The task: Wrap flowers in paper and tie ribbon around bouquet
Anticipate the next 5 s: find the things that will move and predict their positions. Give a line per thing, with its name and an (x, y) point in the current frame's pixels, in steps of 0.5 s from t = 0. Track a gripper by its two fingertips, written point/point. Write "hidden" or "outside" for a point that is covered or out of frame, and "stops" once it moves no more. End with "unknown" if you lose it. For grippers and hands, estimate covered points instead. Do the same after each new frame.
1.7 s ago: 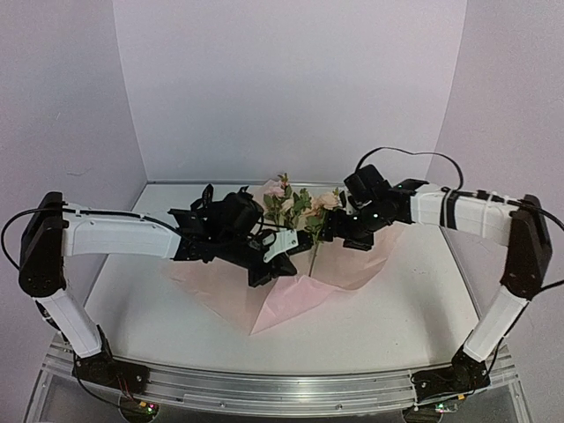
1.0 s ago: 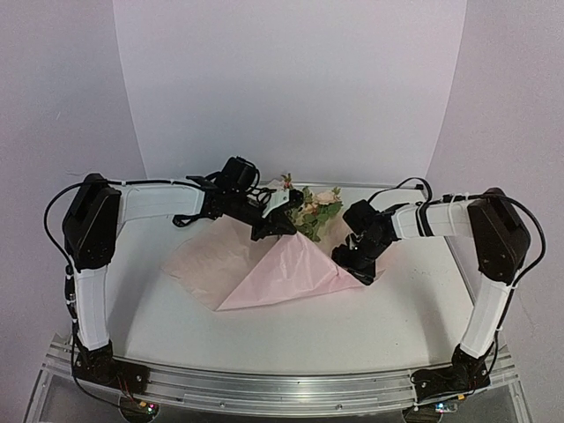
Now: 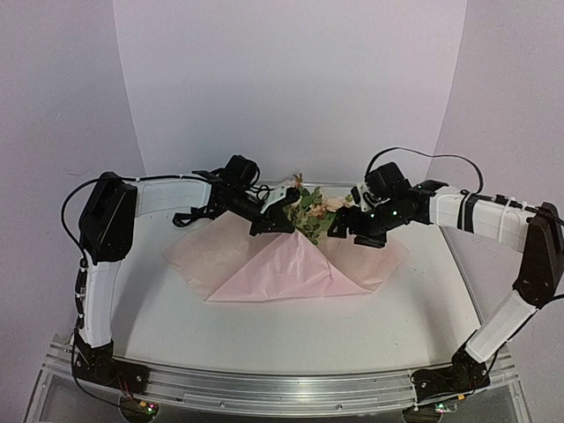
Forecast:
pink wrapping paper: (283, 253) (283, 253) (284, 254) (286, 251) (287, 249) (289, 247) (285, 247) (280, 247) (276, 248) stops
bouquet of pink flowers: (310, 221) (310, 221) (310, 221) (310, 218) (310, 215) (310, 211) (306, 213) (301, 214) (296, 215) stops
left gripper: (295, 229)/(293, 232) (297, 228)/(295, 230) (298, 226)/(296, 229) (289, 226)/(285, 230) (281, 225)/(274, 231) (272, 224)/(264, 232) (259, 231)/(251, 238) (246, 239)/(239, 245) (234, 247)/(227, 251) (237, 252)/(229, 257) (241, 258)/(233, 263)
right gripper: (328, 235)/(354, 243) (313, 236)/(336, 241) (298, 236)/(318, 240) (304, 235)/(318, 239) (310, 234)/(319, 239) (316, 234)/(319, 238) (312, 236)/(316, 241) (308, 239)/(313, 245) (303, 242)/(309, 249) (298, 239)/(303, 244) (293, 236)/(297, 240)

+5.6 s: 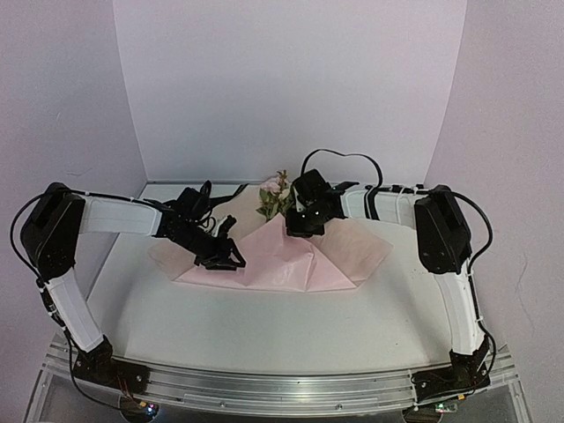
pink wrapping paper: (271, 246) (271, 244) (271, 244) (271, 244) (273, 246) (275, 248) (277, 250) (279, 251) stops
left gripper: (245, 265)/(236, 270) (242, 274)/(234, 278) (241, 274)/(234, 279) (241, 270)/(231, 276) (256, 262)/(246, 266) (268, 269)/(260, 272) (279, 279)/(273, 282) (285, 286)/(280, 288) (288, 282)/(283, 284) (301, 283)/(296, 285) (311, 286)/(306, 289)
right gripper: (286, 232)/(290, 235) (283, 224)/(290, 229) (293, 250)/(304, 253) (314, 273)/(324, 278) (325, 280)/(334, 285) (334, 281)/(346, 286) (345, 281)/(360, 288) (351, 284)/(368, 292) (356, 283)/(367, 295) (361, 283)/(369, 296) (364, 284)/(370, 294)

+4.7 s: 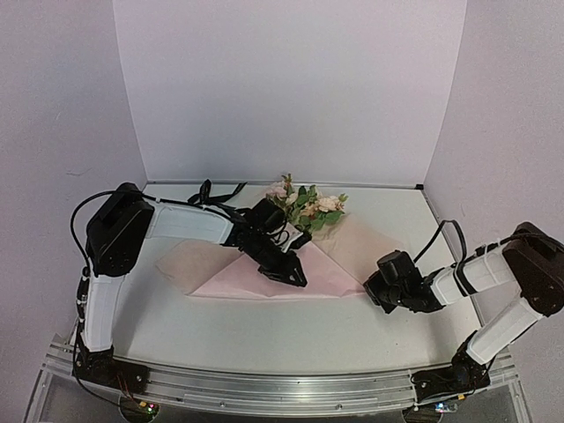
pink wrapping paper: (280, 253) (281, 254) (281, 255) (283, 256) (285, 257) (283, 257) (280, 257) (274, 258) (269, 258) stops
bouquet of pink flowers: (300, 216) (304, 217) (307, 219) (310, 221) stops
left gripper: (307, 284)/(301, 286) (313, 288)/(308, 291) (320, 293)/(315, 295) (325, 295)/(321, 298) (328, 290)/(324, 292) (335, 283)/(330, 285) (326, 286)/(321, 288) (301, 293)/(296, 295) (276, 299)/(271, 302) (258, 298)/(254, 301) (263, 275)/(256, 279)
right gripper: (363, 285)/(370, 297) (365, 283)/(370, 292) (367, 281)/(369, 288) (368, 283)/(369, 287) (369, 293)/(369, 297) (368, 287)/(369, 291) (361, 282)/(362, 287) (347, 278)/(348, 282) (333, 274)/(334, 277) (319, 272)/(321, 275) (308, 276)/(309, 279)

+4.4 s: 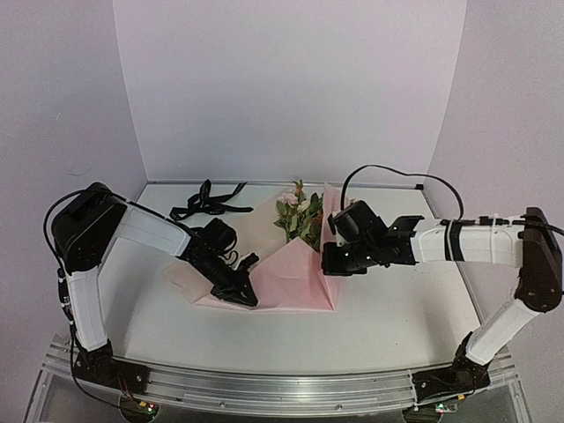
bouquet of pink flowers: (308, 224) (308, 224) (308, 224) (308, 225) (308, 225) (308, 225) (307, 226) (305, 226) (298, 224) (296, 223) (294, 222)
left gripper: (257, 304)/(253, 307) (262, 281)/(255, 285) (266, 258)/(258, 263) (271, 240)/(262, 246) (279, 232)/(274, 236) (285, 227)/(282, 230) (281, 231)/(279, 234) (278, 235)/(276, 238) (274, 241)/(271, 244) stops
right gripper: (323, 271)/(324, 274) (311, 275)/(312, 278) (299, 279)/(300, 282) (291, 282)/(292, 286) (291, 282)/(292, 286) (292, 282)/(294, 286) (298, 284)/(308, 290) (304, 285)/(320, 293) (305, 277)/(319, 287) (311, 248)/(320, 262) (314, 222)/(319, 238)

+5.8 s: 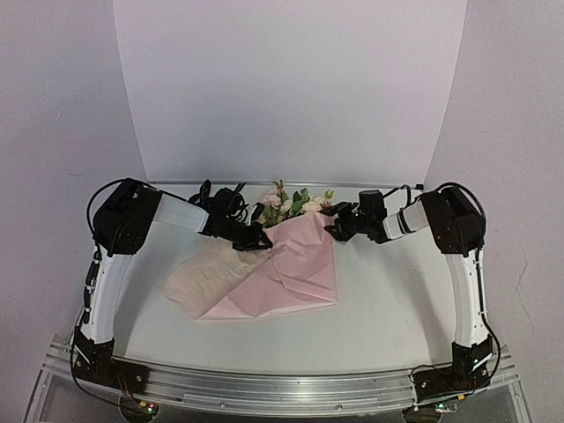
bouquet of pink flowers: (293, 221) (295, 222) (295, 220) (295, 220) (296, 221) (297, 222) (298, 224) (302, 228) stops
left gripper: (273, 245)/(271, 248) (271, 244)/(269, 248) (271, 243)/(268, 246) (271, 243)/(268, 246) (272, 244)/(269, 247) (272, 244)/(270, 248) (273, 245)/(271, 248) (273, 249)/(271, 251) (273, 249)/(271, 252) (272, 249)/(270, 252) (257, 234)/(245, 241)
right gripper: (320, 211)/(324, 228) (315, 233)/(325, 251) (284, 285)/(301, 297) (283, 280)/(303, 290) (299, 278)/(318, 286) (311, 288)/(322, 294) (322, 298)/(326, 302) (314, 303)/(326, 311) (287, 281)/(292, 285) (274, 297)/(278, 300) (271, 296)/(275, 300)

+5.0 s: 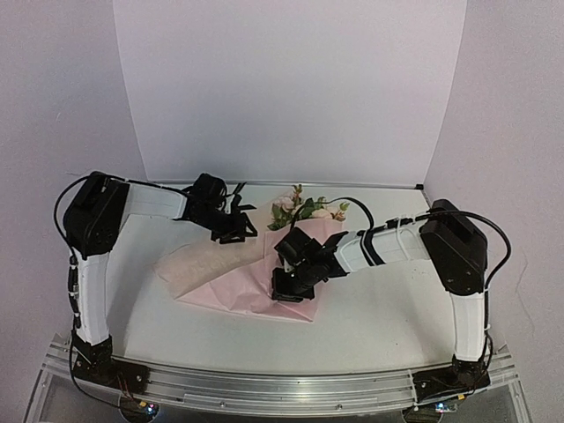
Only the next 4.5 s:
pink wrapping paper: (259, 267) (258, 264) (260, 262) (257, 262) (253, 262) (251, 262) (252, 262) (251, 262) stops
left gripper: (257, 234)/(245, 241) (202, 260)/(192, 274) (234, 277)/(227, 286) (211, 281)/(206, 290) (185, 280)/(180, 291) (171, 280)/(165, 292) (179, 284)/(175, 294) (182, 287)/(178, 294) (180, 288)/(178, 294) (179, 292)/(177, 295)
right gripper: (271, 296)/(275, 300) (266, 294)/(269, 298) (261, 293)/(264, 296) stops

